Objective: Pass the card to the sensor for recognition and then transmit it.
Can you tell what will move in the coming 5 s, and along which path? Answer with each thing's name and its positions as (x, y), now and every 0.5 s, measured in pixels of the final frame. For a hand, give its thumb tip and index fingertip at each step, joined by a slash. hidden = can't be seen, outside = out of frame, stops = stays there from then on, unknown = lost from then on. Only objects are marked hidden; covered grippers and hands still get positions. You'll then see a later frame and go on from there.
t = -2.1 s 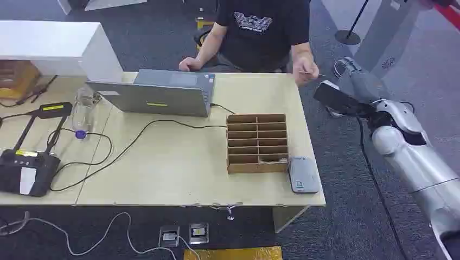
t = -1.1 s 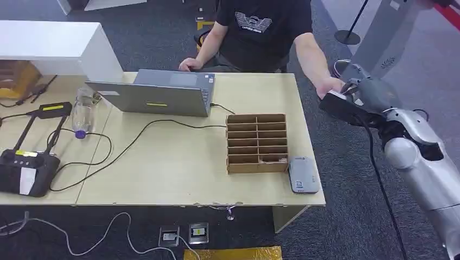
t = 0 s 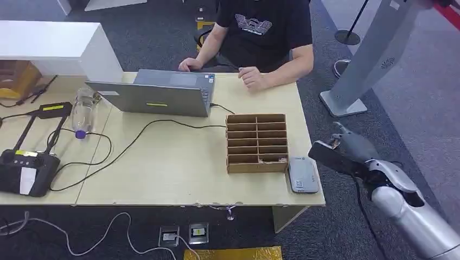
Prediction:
tan card: (334, 145) (317, 160) (313, 167) (315, 169) (324, 160) (331, 123) (321, 99) (302, 92) (283, 85) (263, 81) (245, 87)
grey robot hand: (331, 147)/(331, 141) (314, 162)/(313, 156) (309, 169)/(309, 163) (311, 171)/(311, 165) (320, 162)/(321, 156) (326, 126)/(325, 119) (318, 102)/(316, 94) (302, 95)/(301, 87) (287, 89)/(286, 80) (294, 116)/(296, 81) (312, 145)/(317, 94)
human hand on the right: (240, 70)/(239, 77) (238, 71)/(237, 79) (238, 71)/(237, 79) (239, 71)/(238, 79) (240, 70)/(238, 78) (255, 62)/(253, 70) (266, 60)/(264, 69) (269, 66)/(267, 76) (271, 72)/(269, 83) (262, 74)/(258, 82) (248, 82)/(248, 87)

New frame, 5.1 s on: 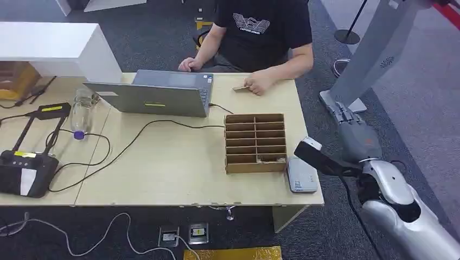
grey robot hand: (316, 151)/(321, 96) (302, 171)/(306, 124) (288, 181)/(291, 138) (275, 184)/(278, 141) (269, 182)/(269, 140) (262, 180)/(261, 139) (262, 184)/(258, 144) (265, 183)/(261, 144) (268, 181)/(266, 142) (266, 183)/(263, 144) (264, 177)/(259, 155)
human hand on the right: (246, 83)/(247, 88) (246, 80)/(248, 86) (244, 79)/(242, 87) (241, 80)/(233, 90) stops

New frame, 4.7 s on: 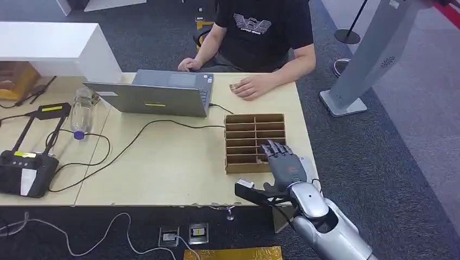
grey robot hand: (265, 185)/(262, 146) (264, 173)/(259, 158) (264, 169)/(260, 159) (263, 176)/(260, 154) (262, 183)/(260, 144) (263, 182)/(261, 143) (266, 182)/(267, 143) (266, 181)/(266, 144) (262, 177)/(261, 148) (262, 173)/(260, 158) (260, 175)/(258, 159)

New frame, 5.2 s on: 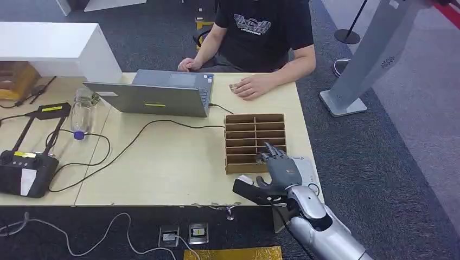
grey robot hand: (259, 178)/(257, 157) (260, 180)/(264, 141) (263, 178)/(266, 143) (265, 176)/(268, 144) (268, 173)/(269, 147) (270, 170)/(270, 157) (271, 169)/(270, 159) (281, 128)/(276, 122) (292, 86)/(284, 82) (297, 74)/(291, 66) (300, 57)/(296, 49)
human hand on the right: (241, 80)/(234, 88) (241, 80)/(234, 88) (241, 80)/(234, 88) (241, 80)/(234, 88) (241, 80)/(234, 88) (241, 80)/(234, 88) (241, 80)/(234, 88) (242, 77)/(236, 85) (246, 72)/(244, 80) (260, 59)/(270, 69) (276, 55)/(285, 62)

